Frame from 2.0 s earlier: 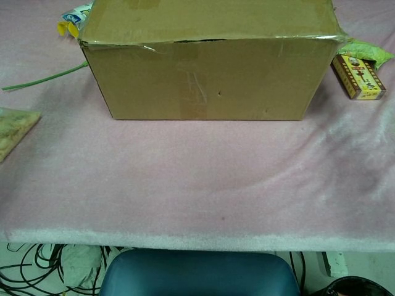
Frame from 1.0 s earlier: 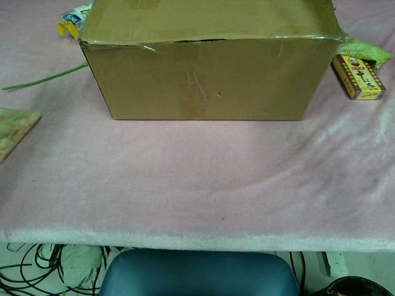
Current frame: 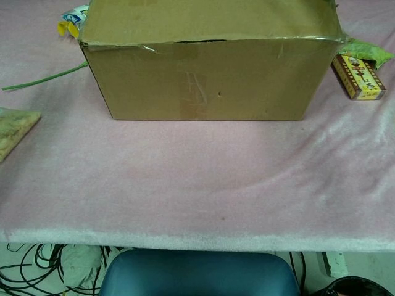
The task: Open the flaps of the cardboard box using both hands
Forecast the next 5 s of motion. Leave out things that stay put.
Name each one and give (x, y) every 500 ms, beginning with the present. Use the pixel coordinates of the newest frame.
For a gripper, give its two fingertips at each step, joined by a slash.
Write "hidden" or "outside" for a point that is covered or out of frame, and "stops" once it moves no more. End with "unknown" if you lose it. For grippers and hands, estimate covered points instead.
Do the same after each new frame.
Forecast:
brown cardboard box: (210, 54) (210, 54) (210, 54) (210, 54) (210, 54) (211, 57) (211, 67) stops

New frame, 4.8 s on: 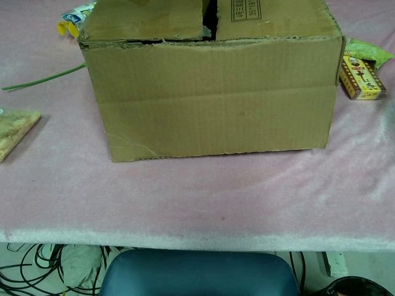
brown cardboard box: (211, 67) (211, 67) (207, 66) (195, 63) (192, 63) stops
left gripper: outside (215, 38)/(236, 31) (201, 15)/(223, 11) outside outside outside outside outside outside outside outside

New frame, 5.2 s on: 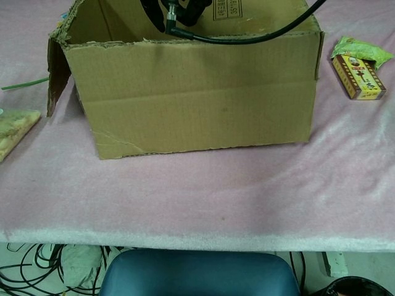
brown cardboard box: (190, 65) (190, 65) (191, 64) (192, 64) (193, 63) (190, 59) (193, 55) stops
right gripper: (163, 32)/(186, 25) (175, 41)/(194, 37) (190, 36)/(207, 33) (200, 23)/(217, 21) outside outside outside outside outside outside outside

